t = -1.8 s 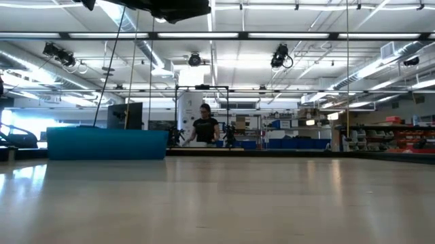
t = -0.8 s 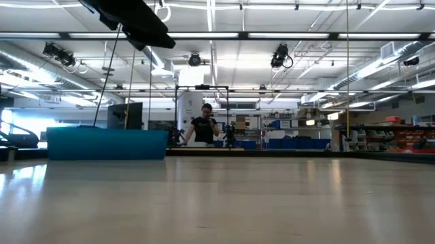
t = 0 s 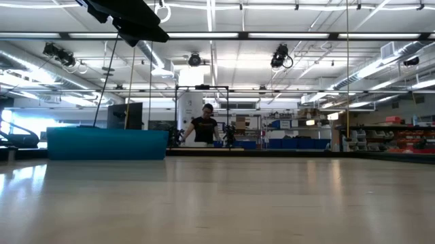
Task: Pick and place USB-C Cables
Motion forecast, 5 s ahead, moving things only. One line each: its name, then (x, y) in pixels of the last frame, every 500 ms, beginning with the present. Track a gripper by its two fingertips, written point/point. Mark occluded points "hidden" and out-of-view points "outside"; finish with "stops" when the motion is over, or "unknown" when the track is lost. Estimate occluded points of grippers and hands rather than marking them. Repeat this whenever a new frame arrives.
coiled black USB-C cable with red strap: hidden hidden hidden (332, 9) hidden hidden hidden hidden hidden hidden (197, 11)
robot's left gripper: (166, 38)/(157, 22) (166, 37)/(157, 22) (166, 36)/(158, 21) (172, 26)/(165, 9) outside outside outside outside outside outside outside
robot's right gripper: outside outside outside outside outside outside outside outside outside outside (247, 10)/(250, 20)

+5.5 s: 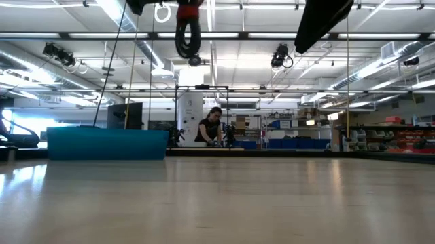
coiled black USB-C cable with red strap: (188, 22) (168, 47) (148, 73) (128, 99) (123, 111) (119, 124) hidden hidden hidden hidden hidden
robot's left gripper: outside (185, 34)/(188, 33) (170, 73)/(172, 74) (142, 93)/(143, 94) (135, 102)/(135, 103) (128, 125)/(128, 127) (139, 122)/(139, 125) (128, 112)/(127, 118) (121, 97)/(120, 97) (115, 100)/(113, 99) (92, 126)/(89, 128)
robot's right gripper: (299, 50)/(300, 55) (293, 44)/(293, 50) (294, 45)/(291, 49) (290, 43)/(286, 46) (284, 37)/(278, 41) (265, 36)/(261, 40) (259, 44)/(255, 47) (267, 65)/(262, 67) (263, 65)/(258, 68) (268, 62)/(262, 68) (266, 60)/(260, 66)

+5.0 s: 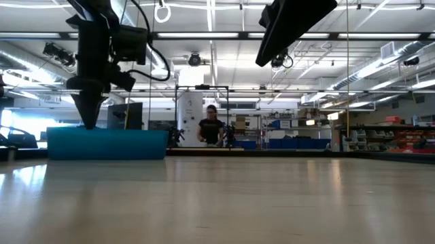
blue plastic bin: (107, 144) (107, 144) (108, 144) (129, 143) (154, 137) (182, 140) (211, 143) (227, 144) (226, 144) stops
robot's left gripper: (92, 126)/(89, 128) (89, 136)/(87, 138) (87, 137)/(87, 137) (106, 135)/(105, 135) (129, 126)/(128, 126) (147, 135)/(147, 134) (187, 129)/(187, 129) (198, 135)/(198, 135) (195, 135)/(195, 135) (193, 135)/(193, 135) (189, 135)/(188, 135)
robot's right gripper: (266, 60)/(260, 66) (264, 59)/(258, 65) (263, 61)/(257, 66) (298, 84)/(291, 83) (323, 69)/(317, 70) (333, 45)/(328, 49) (344, 41)/(338, 45) (362, 33)/(353, 38) stops

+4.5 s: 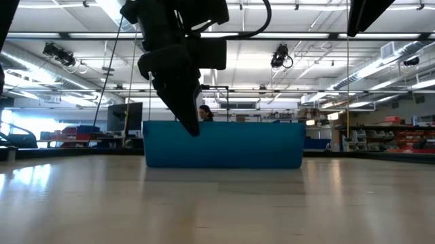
robot's left gripper: (193, 135)/(193, 135) (189, 135)/(188, 135) (197, 122)/(195, 121) (156, 93)/(154, 93) (109, 123)/(109, 123) (107, 140)/(107, 140) (125, 138)/(125, 138) (131, 140)/(131, 140) (141, 152)/(141, 152) (154, 143)/(154, 143) (151, 143)/(151, 143)
robot's right gripper: (361, 33)/(353, 37) (359, 33)/(351, 37) (359, 33)/(351, 37) (355, 33)/(348, 37) (348, 73)/(348, 73) (331, 105)/(331, 105) (321, 137)/(321, 137) (312, 162)/(312, 162) (293, 150)/(293, 150) stops

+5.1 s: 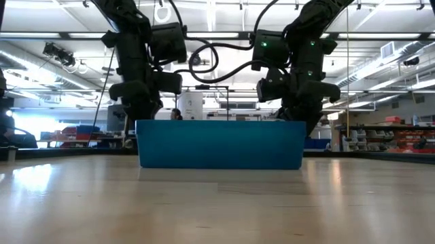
robot's left gripper: (150, 143)/(150, 143) (131, 146)/(131, 146) (107, 143)/(107, 143) (128, 104)/(127, 104) (135, 68)/(135, 68) (119, 59)/(119, 59) (110, 53)/(109, 53) (107, 59)/(107, 59) (102, 55)/(101, 54) (106, 58)/(105, 58) (106, 58)/(105, 57)
robot's right gripper: (294, 150)/(294, 150) (310, 151)/(310, 151) (332, 121)/(332, 121) (343, 69)/(343, 69) (351, 37)/(351, 37) (375, 3)/(375, 3) (359, 16)/(358, 16) (359, 28)/(358, 28) (346, 53)/(345, 53) stops

